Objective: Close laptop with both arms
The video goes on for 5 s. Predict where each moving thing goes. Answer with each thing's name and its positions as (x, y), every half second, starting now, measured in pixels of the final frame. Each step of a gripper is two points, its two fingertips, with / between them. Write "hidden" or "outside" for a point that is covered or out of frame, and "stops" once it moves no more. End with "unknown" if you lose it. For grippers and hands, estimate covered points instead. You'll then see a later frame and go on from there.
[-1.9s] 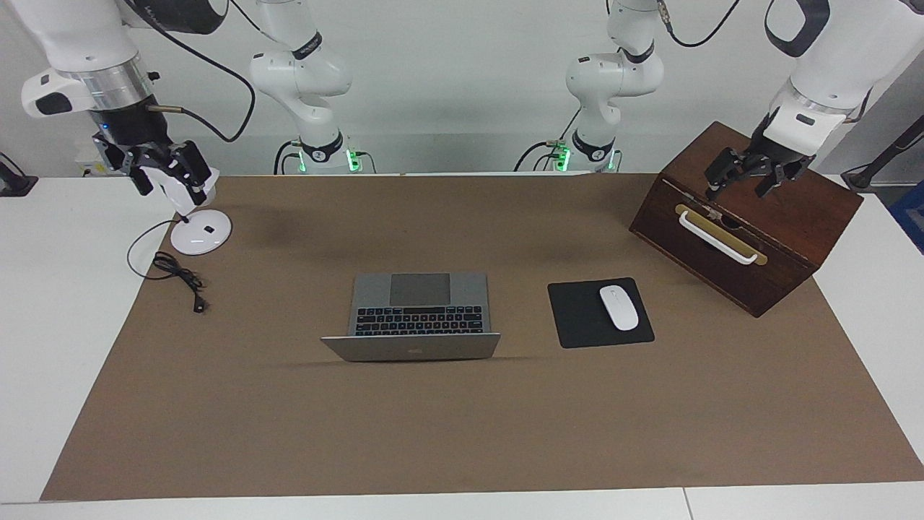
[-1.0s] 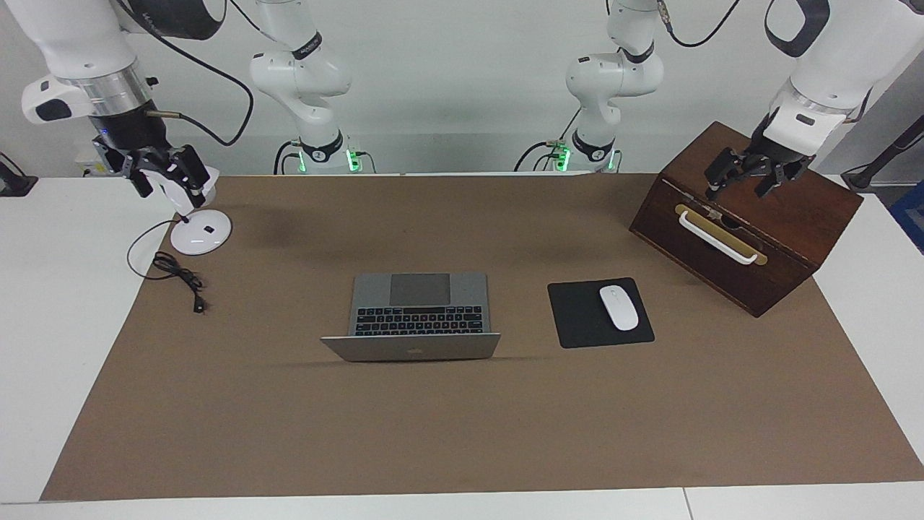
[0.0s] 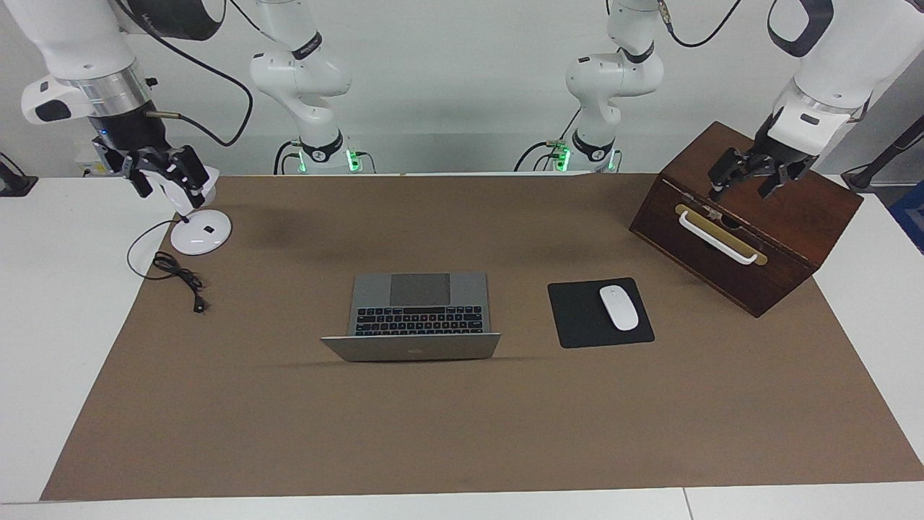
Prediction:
robot's left gripper: (718, 197)/(763, 193) (722, 198)/(767, 194) (732, 203)/(747, 201) (737, 204)/(738, 204) (709, 222)/(709, 222) (653, 254)/(654, 254) (590, 256)/(590, 256) (523, 256)/(524, 256) (495, 268)/(495, 268) (480, 274)/(480, 274) (479, 284)/(479, 284)
robot's right gripper: (148, 195)/(197, 204) (148, 195)/(197, 204) (148, 195)/(197, 205) (151, 197)/(196, 206) (156, 214)/(169, 217) (140, 261)/(140, 261) (126, 310)/(126, 310) (123, 361)/(124, 361) (161, 388)/(161, 389) (258, 397)/(258, 397) (330, 385)/(330, 385)

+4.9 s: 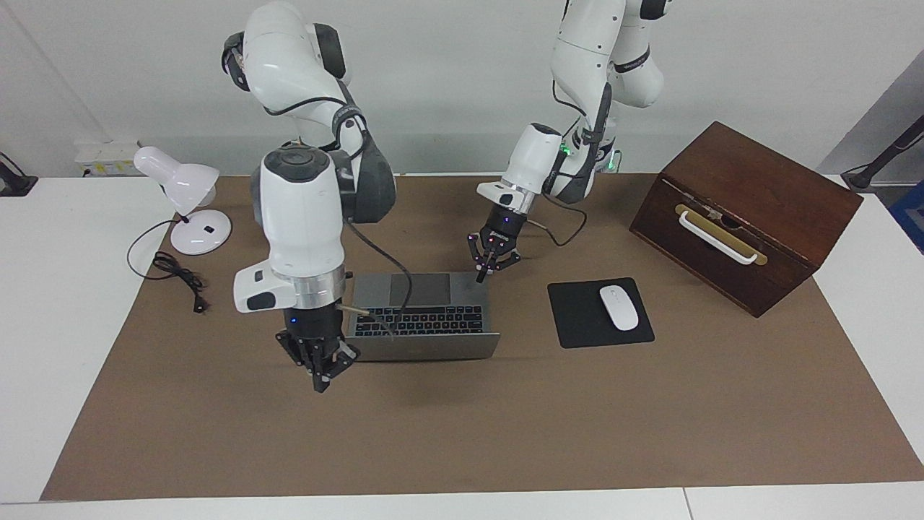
robot's right gripper: (320, 387)/(321, 388) (335, 380)/(335, 380) (358, 364)/(359, 364) (372, 357)/(372, 357) (376, 333)/(376, 333) (367, 319)/(367, 319) (371, 318)/(371, 318) (374, 320)/(375, 320) (380, 324)/(381, 324) stops

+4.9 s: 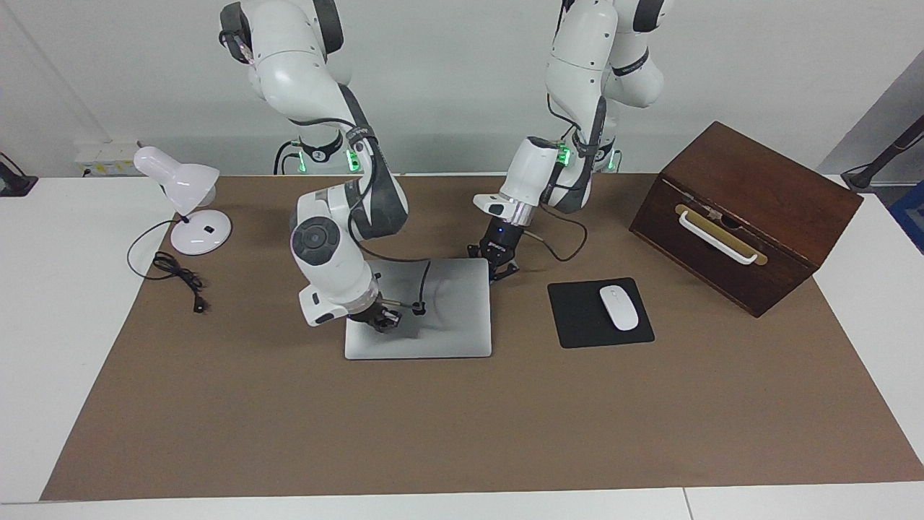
robot's left gripper: (479, 292)/(480, 292) (479, 292)/(480, 292) (483, 294)/(483, 294) (488, 292)/(488, 293) (506, 257)/(507, 257) (550, 231)/(550, 231) (582, 230)/(600, 234) (635, 221)/(679, 225) (683, 202)/(729, 203) (721, 192)/(766, 191) (714, 209)/(759, 207)
robot's right gripper: (379, 329)/(380, 329) (328, 322)/(328, 322) (215, 316)/(216, 316) (205, 279)/(247, 279) (185, 232)/(241, 232) (184, 205)/(238, 205) (177, 205)/(231, 206) (166, 204)/(220, 204) stops

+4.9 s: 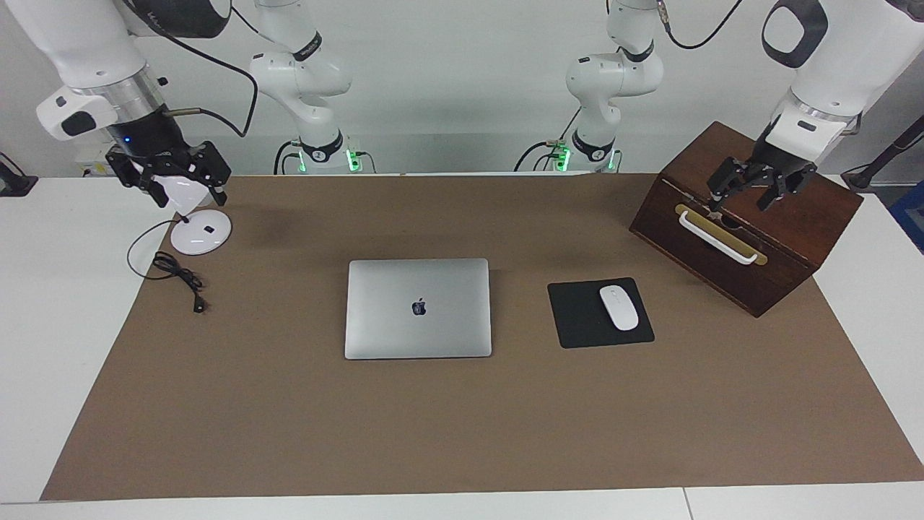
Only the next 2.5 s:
robot's right gripper: (166, 204)/(220, 203) (167, 203)/(221, 202) (164, 198)/(216, 197) (155, 191)/(209, 194) (150, 189)/(204, 192) unknown

